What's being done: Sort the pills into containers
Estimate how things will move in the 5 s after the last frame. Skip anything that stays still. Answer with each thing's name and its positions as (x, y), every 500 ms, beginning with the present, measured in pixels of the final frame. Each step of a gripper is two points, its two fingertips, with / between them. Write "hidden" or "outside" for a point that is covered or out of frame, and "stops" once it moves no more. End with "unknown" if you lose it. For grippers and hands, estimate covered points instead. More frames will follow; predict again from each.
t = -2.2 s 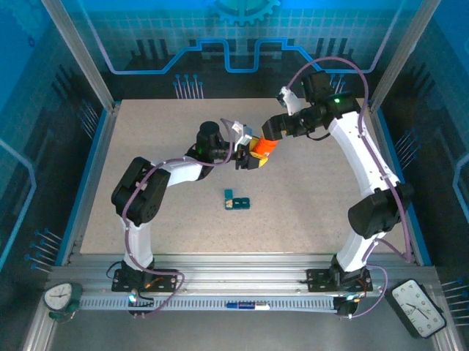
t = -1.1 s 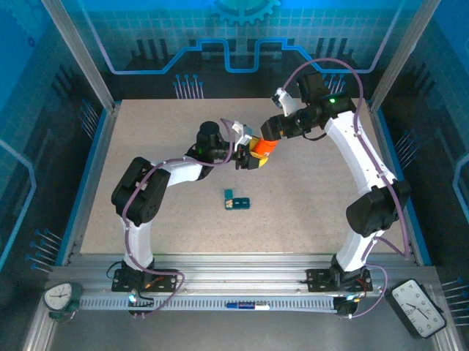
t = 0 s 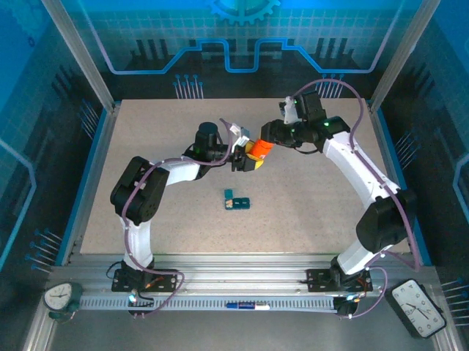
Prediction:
orange pill bottle: (260, 149) (260, 150) (260, 151) (260, 150) (260, 144) (257, 135) (257, 132) (257, 132) stops
orange bottle cap: (267, 138) (267, 139) (267, 139) (266, 139) (265, 133) (262, 123) (261, 119) (261, 120) stops
robot's left gripper: (261, 152)/(262, 162) (261, 152)/(263, 162) (260, 155)/(262, 164) (261, 155)/(262, 164) (263, 148)/(264, 158) (262, 135)/(261, 145) stops
robot's right gripper: (261, 137)/(271, 139) (261, 138)/(271, 139) (259, 141)/(269, 142) (259, 140)/(271, 142) (259, 135)/(279, 138) (264, 126)/(281, 121) (258, 122)/(271, 116) (257, 120)/(263, 117) (259, 121)/(265, 119) (257, 123)/(264, 121) (255, 119)/(264, 120)

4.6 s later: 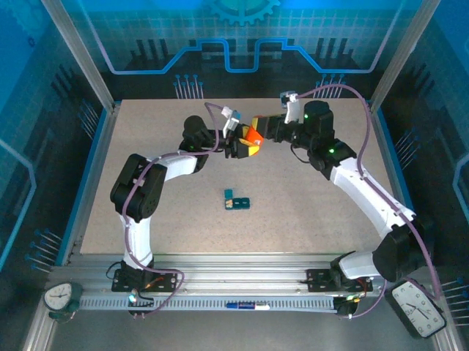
orange bottle cap: (260, 122) (259, 123) (259, 122) (259, 122) (260, 122) (260, 121) (260, 121) (262, 117) (265, 113) (269, 111) (265, 116)
robot's right gripper: (255, 121)/(263, 120) (255, 119)/(264, 120) (253, 118)/(262, 118) (257, 122)/(264, 118) (256, 122)/(264, 118) (253, 123)/(262, 118) (250, 125)/(260, 120) (251, 123)/(260, 119) (258, 114)/(266, 112) (265, 110)/(271, 109) (258, 118)/(264, 116)

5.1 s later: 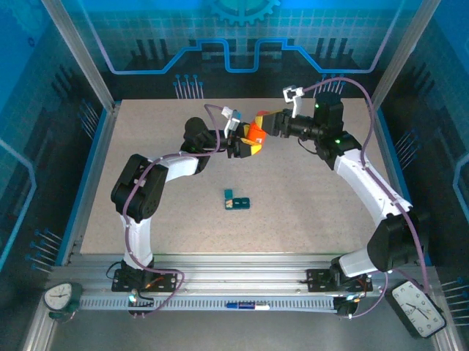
robot's right gripper: (257, 119)/(263, 117) (256, 120)/(262, 117) (254, 123)/(260, 120) (253, 125)/(259, 122) (253, 125)/(260, 122) (252, 129)/(265, 125) (258, 142)/(271, 136) (278, 124)/(292, 121) (260, 119)/(277, 111) (255, 123)/(269, 115) (254, 123)/(265, 117)

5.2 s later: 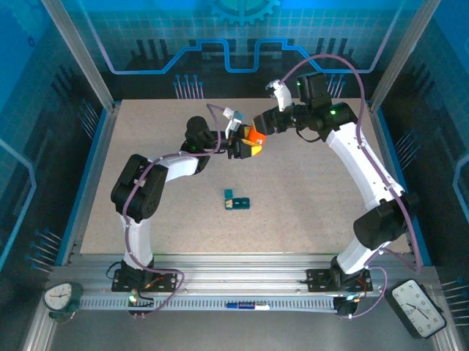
robot's right gripper: (254, 123)/(265, 117) (254, 124)/(264, 118) (260, 124)/(268, 122) (261, 123)/(268, 123) (262, 120)/(269, 119) (262, 121)/(271, 123) (263, 123)/(273, 127) (257, 123)/(275, 127) (261, 122)/(277, 120) (261, 123)/(268, 121) (263, 123)/(270, 120)

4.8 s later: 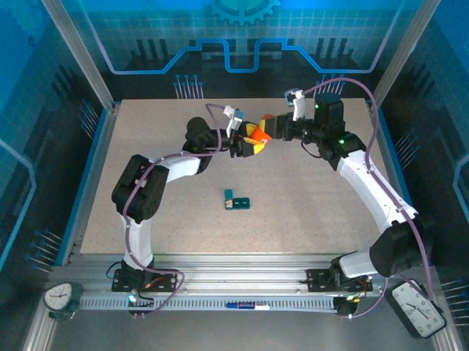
orange bottle cap: (267, 121) (269, 120) (270, 120) (270, 120) (268, 123) (269, 126) stops
robot's left gripper: (264, 135)/(263, 145) (264, 134)/(263, 145) (264, 135)/(263, 145) (264, 135)/(263, 145) (264, 135)/(263, 145) (264, 137)/(263, 147) (264, 145)/(266, 155) (267, 145)/(270, 156) (265, 138)/(265, 148) stops
robot's right gripper: (262, 122)/(270, 120) (263, 122)/(270, 119) (266, 114)/(281, 110) (265, 115)/(280, 112) (262, 118)/(274, 115) (263, 122)/(272, 121) (267, 129)/(276, 132) (265, 127)/(280, 134) (275, 122)/(292, 121) (266, 127)/(277, 122) (266, 127)/(273, 125)

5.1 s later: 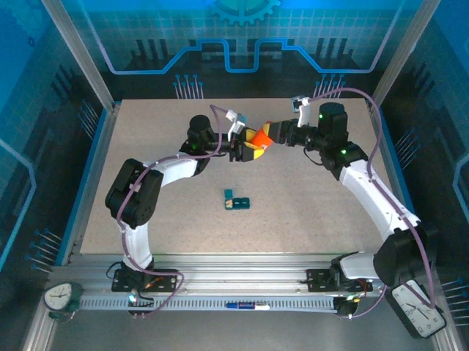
robot's right gripper: (266, 127)/(273, 126) (265, 129)/(274, 132) (263, 125)/(280, 132) (268, 121)/(284, 117) (261, 123)/(274, 119) (261, 123)/(268, 121) (260, 127)/(268, 128) (263, 125)/(272, 128) (260, 128)/(276, 133) (274, 124)/(289, 122) (269, 129)/(281, 124)

